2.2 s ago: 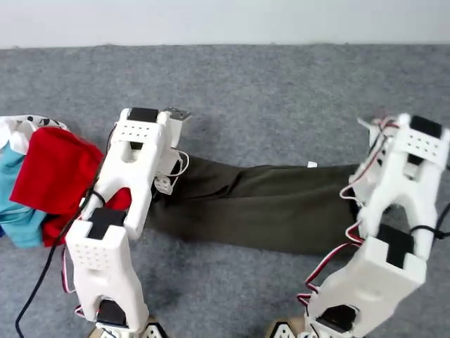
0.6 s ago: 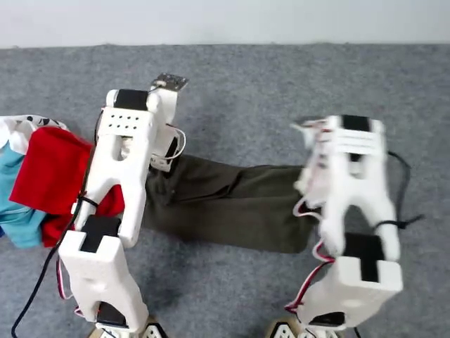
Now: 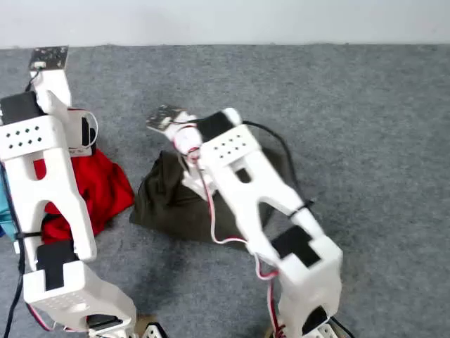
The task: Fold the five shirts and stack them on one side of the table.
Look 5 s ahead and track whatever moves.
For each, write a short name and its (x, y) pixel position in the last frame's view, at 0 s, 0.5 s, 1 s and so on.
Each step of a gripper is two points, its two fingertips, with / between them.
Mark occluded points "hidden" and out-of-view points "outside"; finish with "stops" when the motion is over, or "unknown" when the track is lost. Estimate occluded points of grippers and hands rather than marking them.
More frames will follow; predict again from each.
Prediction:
dark olive shirt: (210, 197) (199, 191) (191, 190) (183, 195) (183, 193) (183, 194) (184, 194) (183, 194) (183, 194) (183, 194) (187, 191)
left gripper: (76, 159)/(86, 158) (74, 164)/(84, 162) (47, 165)/(56, 162) (31, 168)/(39, 163) (31, 168)/(39, 163) (34, 166)/(42, 163) (53, 160)/(63, 157) (69, 155)/(79, 153) (70, 156)/(80, 154) (73, 159)/(83, 156) (73, 159)/(83, 156)
right gripper: (198, 192)/(204, 187) (156, 191)/(161, 187) (135, 206)/(140, 201) (129, 220)/(136, 214) (149, 192)/(162, 183) (203, 171)/(217, 163) (225, 175)/(238, 168) (225, 150)/(241, 146) (228, 165)/(242, 160) (225, 206)/(235, 200) (233, 197)/(241, 193)

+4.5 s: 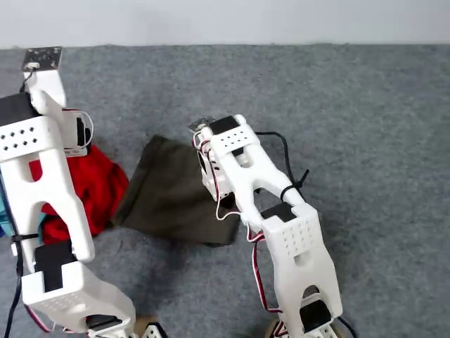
dark olive shirt: (183, 194) (187, 191) (210, 186) (310, 174) (369, 186) (401, 213) (420, 230) stops
left gripper: (73, 159)/(83, 156) (73, 159)/(83, 156) (73, 159)/(83, 156) (73, 159)/(83, 156) (73, 159)/(83, 156) (73, 159)/(83, 156) (75, 162)/(85, 159) (77, 166)/(87, 163) (77, 166)/(87, 163) (70, 167)/(81, 163) (53, 170)/(64, 163)
right gripper: (225, 206)/(235, 200) (233, 197)/(241, 193) (259, 190)/(265, 188) (355, 189)/(361, 190) (408, 203)/(413, 207) (433, 228)/(436, 234) (439, 227)/(445, 235) (418, 194)/(430, 203) (406, 179)/(418, 186) (394, 178)/(405, 184) (363, 179)/(374, 183)

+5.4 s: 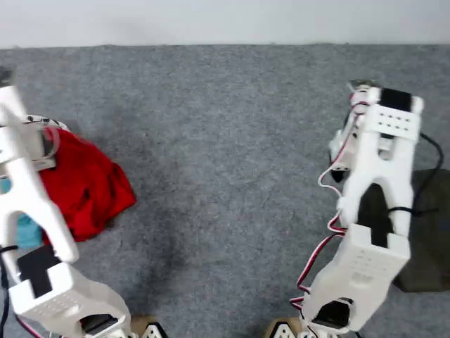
red shirt: (72, 184) (72, 184) (75, 187) (78, 188) (80, 189) (82, 188) (83, 183) (126, 191) (136, 196) (132, 195) (131, 196)
left gripper: (39, 173)/(51, 163) (6, 189)/(17, 168) (20, 206)/(31, 189) (32, 207)/(38, 198) (42, 207)/(46, 203) (49, 198)/(54, 194) (65, 165)/(72, 162) (132, 190)/(140, 191) (122, 195)/(135, 194) (73, 205)/(88, 200) (72, 208)/(86, 204)
right gripper: (337, 180)/(349, 182) (323, 178)/(335, 179) (323, 178)/(335, 179) (323, 179)/(335, 179) (320, 178)/(331, 179) (319, 178)/(330, 179) (319, 178)/(330, 179) (314, 195)/(326, 195) (290, 200)/(303, 197) (204, 214)/(215, 203) (189, 219)/(199, 209)

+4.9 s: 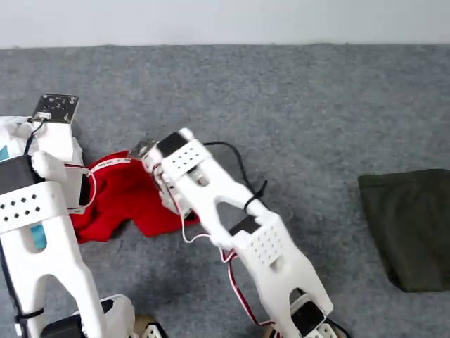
red shirt: (131, 196) (131, 196) (135, 180) (188, 173) (195, 161) (204, 171) (213, 182) (222, 193) (223, 193) (223, 195) (224, 198)
left gripper: (72, 208)/(86, 204) (72, 208)/(86, 204) (72, 208)/(86, 204) (72, 208)/(86, 204) (72, 208)/(86, 204) (88, 209)/(103, 206) (105, 209)/(120, 208) (121, 210)/(138, 210) (127, 207)/(146, 208) (136, 210)/(149, 213) (136, 221)/(148, 224)
right gripper: (188, 220)/(200, 208) (190, 218)/(195, 213) (205, 150)/(210, 146) (300, 106)/(304, 106) (271, 79)/(277, 76) (286, 109)/(291, 108) (300, 139)/(306, 139) (314, 169)/(320, 170) stops

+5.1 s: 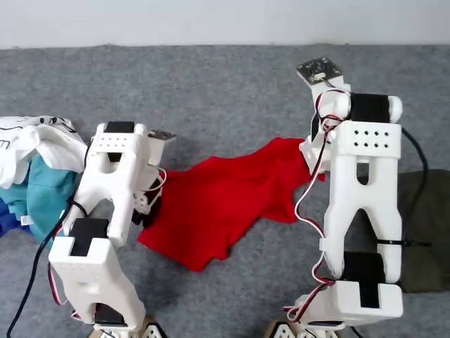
red shirt: (224, 199) (224, 199) (225, 199) (226, 199) (227, 199) (227, 200) (226, 198) (224, 193) (223, 188) (212, 187) (189, 192)
left gripper: (136, 223)/(148, 226) (134, 233)/(146, 237) (141, 233)/(152, 237) (148, 233)/(157, 238) (152, 233)/(160, 238) (152, 233)/(160, 238) (150, 226)/(157, 230) (145, 208)/(151, 209) (140, 190)/(146, 189) (119, 170)/(126, 170) (76, 149)/(86, 152)
right gripper: (314, 171)/(320, 173) (313, 181)/(319, 182) (313, 181)/(319, 182) (313, 181)/(319, 182) (310, 186)/(317, 186) (300, 195)/(309, 194) (294, 193)/(302, 193) (295, 184)/(302, 184) (295, 175)/(302, 174) (310, 163)/(317, 163) (346, 148)/(355, 147)

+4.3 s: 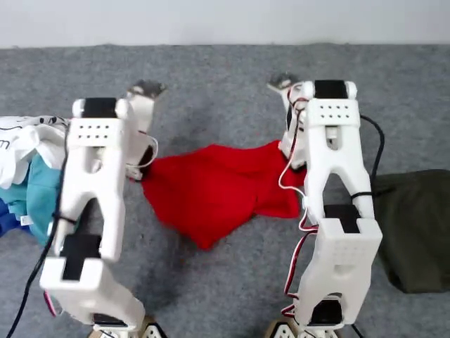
red shirt: (221, 185) (199, 190) (176, 195) (160, 214) (162, 236) (177, 206) (199, 184) (209, 192) stops
left gripper: (136, 179)/(142, 177) (93, 158)/(102, 159) (50, 137)/(62, 142) (30, 123)/(43, 131) (66, 119)/(78, 128) (137, 68)/(148, 77) (212, 51)/(222, 57) (222, 68)/(239, 61) (192, 105)/(213, 99) (152, 167)/(171, 169) (148, 177)/(157, 179)
right gripper: (296, 169)/(302, 169) (331, 154)/(340, 153) (367, 139)/(377, 137) (362, 130)/(374, 127) (295, 148)/(306, 144) (282, 166)/(289, 163) (314, 158)/(321, 155) (314, 161)/(321, 159) (312, 165)/(319, 163) stops

